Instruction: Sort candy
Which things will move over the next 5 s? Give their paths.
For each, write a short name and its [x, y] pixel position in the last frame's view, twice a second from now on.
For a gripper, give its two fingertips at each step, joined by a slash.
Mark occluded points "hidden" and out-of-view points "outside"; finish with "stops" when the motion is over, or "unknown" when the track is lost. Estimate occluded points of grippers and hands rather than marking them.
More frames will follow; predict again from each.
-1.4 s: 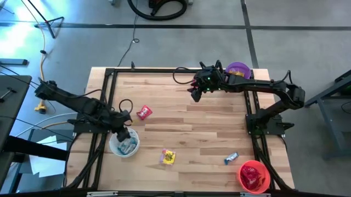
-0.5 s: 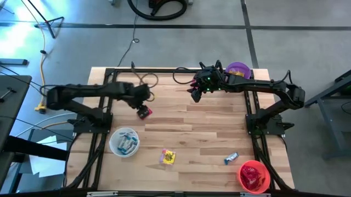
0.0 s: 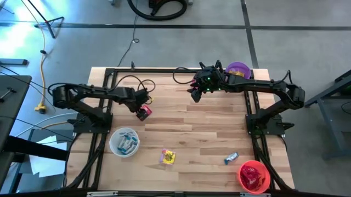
red candy packet: [145, 112] [156, 104] [168, 96] [177, 89] [178, 88] [211, 117] [243, 147] [250, 160] [250, 169] [250, 174] [250, 174]
robot's left gripper: [138, 110]/[143, 115] [146, 115]/[147, 115] [169, 98]/[169, 98] [176, 90]/[176, 90] [177, 89]/[177, 90] [175, 91]/[177, 94] [173, 90]/[175, 93] [172, 91]/[173, 94] [171, 91]/[173, 94] [167, 86]/[168, 87] [166, 97]/[166, 97]
robot's right gripper: [187, 90]/[190, 86] [186, 92]/[189, 88] [180, 96]/[183, 93] [177, 86]/[180, 84] [178, 83]/[178, 83] [191, 92]/[191, 92] [232, 141]/[232, 141] [251, 167]/[251, 167] [245, 172]/[247, 171] [242, 155]/[246, 152] [225, 150]/[226, 145]

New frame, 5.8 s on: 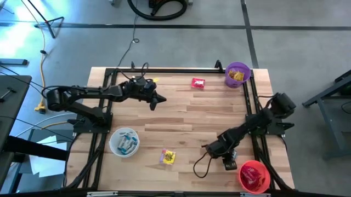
blue and white candy: [231, 158] [232, 158] [231, 160] [231, 160] [219, 151] [203, 130] [186, 105] [172, 85] [171, 85] [171, 84] [161, 87]
robot's left gripper: [166, 100]/[166, 100] [159, 96]/[159, 96] [158, 95]/[158, 95] [157, 95]/[157, 95] [157, 94]/[157, 94] [162, 99]/[162, 99] [166, 94]/[165, 96] [173, 87]/[171, 91] [175, 84]/[173, 87] [174, 84]/[174, 84] [164, 88]/[164, 88]
robot's right gripper: [228, 165]/[227, 161] [227, 164]/[227, 163] [226, 155]/[234, 154] [228, 155]/[236, 157] [223, 148]/[223, 148] [191, 114]/[191, 114] [174, 79]/[174, 78] [173, 77]/[173, 77] [173, 77]/[173, 77] [172, 76]/[174, 74] [171, 79]/[175, 74]

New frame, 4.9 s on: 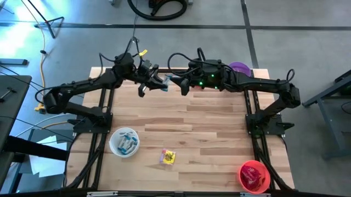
red candy packet: [198, 83] [198, 83] [198, 83] [198, 83] [198, 84] [198, 86] [196, 95] [194, 103] [221, 138] [248, 172] [248, 167]
blue and white candy: [166, 83] [144, 102] [126, 123] [116, 138] [122, 141] [127, 144] stops
robot's left gripper: [168, 85]/[168, 85] [144, 104]/[144, 105] [116, 129]/[116, 130] [121, 139]/[121, 140] [124, 138]/[124, 140] [124, 138]/[123, 142] [125, 135]/[125, 138] [139, 114]/[138, 114] [151, 106]/[151, 106] [157, 109]/[157, 109] [161, 111]/[161, 111]
robot's right gripper: [171, 78]/[175, 73] [175, 78]/[179, 73] [178, 72]/[181, 68] [183, 73]/[187, 69] [189, 82]/[192, 78] [194, 86]/[199, 80] [194, 84]/[196, 82] [191, 98]/[192, 97] [217, 147]/[218, 147] [254, 166]/[255, 165] [252, 169]/[254, 168]

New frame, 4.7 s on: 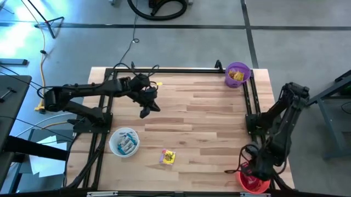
red candy packet: [248, 171] [248, 164] [250, 164] [250, 170] stops
yellow candy packet: [168, 157] [168, 157] [168, 157] [168, 157] [169, 157] [173, 154] [186, 146] [192, 143] hidden hidden [234, 76]
robot's left gripper: [159, 110]/[159, 110] [161, 115]/[161, 115] [163, 130]/[162, 135] [166, 143]/[165, 150] [166, 148]/[164, 155] [165, 151]/[165, 151] [182, 143]/[182, 143] [190, 142]/[190, 142] [192, 137]/[192, 138] [181, 129]/[181, 133] [170, 123]/[170, 124]
robot's right gripper: [255, 168]/[256, 168] [253, 171]/[258, 167] [254, 173]/[259, 164] [245, 162]/[251, 153] [242, 159]/[247, 150] [237, 156]/[242, 147] [204, 150]/[210, 147] [196, 139]/[201, 139] [197, 137]/[197, 137] [210, 109]/[210, 109] [245, 78]/[245, 78]

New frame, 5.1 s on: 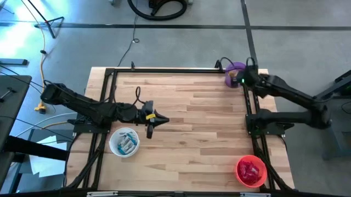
robot's left gripper: [169, 120]/[169, 121] [169, 115]/[169, 115] [169, 115]/[169, 115] [165, 114]/[165, 114] [156, 107]/[156, 107] [146, 102]/[146, 102] [137, 102]/[137, 102] [136, 100]/[136, 100] [137, 97]/[137, 97] stops
robot's right gripper: [243, 76]/[243, 76] [242, 70]/[242, 70] [235, 69]/[240, 70] [233, 75]/[234, 75] [214, 71]/[214, 71] [199, 94]/[199, 94] [211, 100]/[211, 100] [216, 101]/[216, 101] [218, 99]/[218, 99] [216, 105]/[216, 105] [218, 100]/[218, 100]

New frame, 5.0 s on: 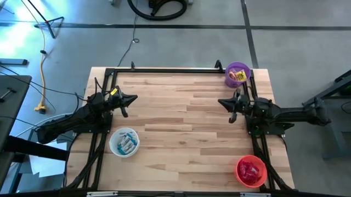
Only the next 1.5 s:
robot's right gripper: [218, 100]/[218, 100] [224, 95]/[224, 95] stops

